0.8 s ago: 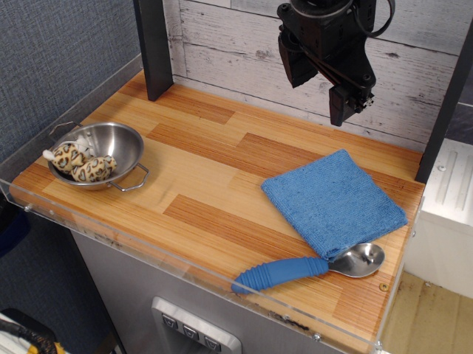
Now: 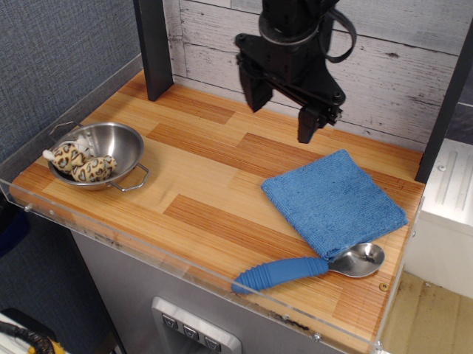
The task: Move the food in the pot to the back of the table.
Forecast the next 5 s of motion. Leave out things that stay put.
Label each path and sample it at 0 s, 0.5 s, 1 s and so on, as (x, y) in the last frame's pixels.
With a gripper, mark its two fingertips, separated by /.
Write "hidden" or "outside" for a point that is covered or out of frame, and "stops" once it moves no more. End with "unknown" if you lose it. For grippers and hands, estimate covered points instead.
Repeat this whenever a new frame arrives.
leopard-print plush toy: (81, 160) (81, 160) (81, 160) (81, 160) (81, 160) (81, 160) (81, 160) (81, 160) (85, 159) (94, 160) (103, 161)
black robot gripper: (254, 111)/(304, 142) (190, 121)/(250, 133) (136, 122)/(197, 114) (72, 146)/(134, 136) (47, 151)/(108, 139) (22, 155)/(81, 142) (24, 155)/(82, 143) (40, 154)/(96, 143) (54, 164)/(108, 154) (70, 167)/(115, 161) (86, 164)/(117, 160)

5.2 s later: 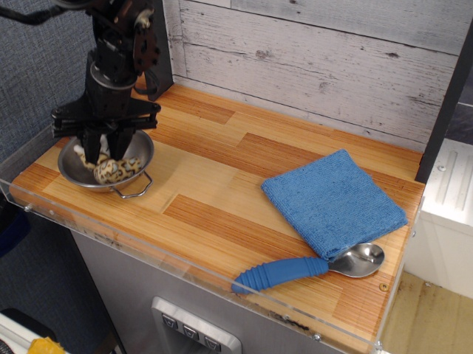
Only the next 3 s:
leopard-print plush toy: (107, 161) (110, 120) (160, 69) (253, 82) (278, 121) (289, 138) (290, 141)
black robot gripper: (92, 163)/(117, 159) (93, 119)/(119, 115) (143, 65)/(170, 63) (237, 75)/(260, 77) (264, 115)/(285, 118) (266, 136)/(298, 138) (256, 143)/(303, 142)

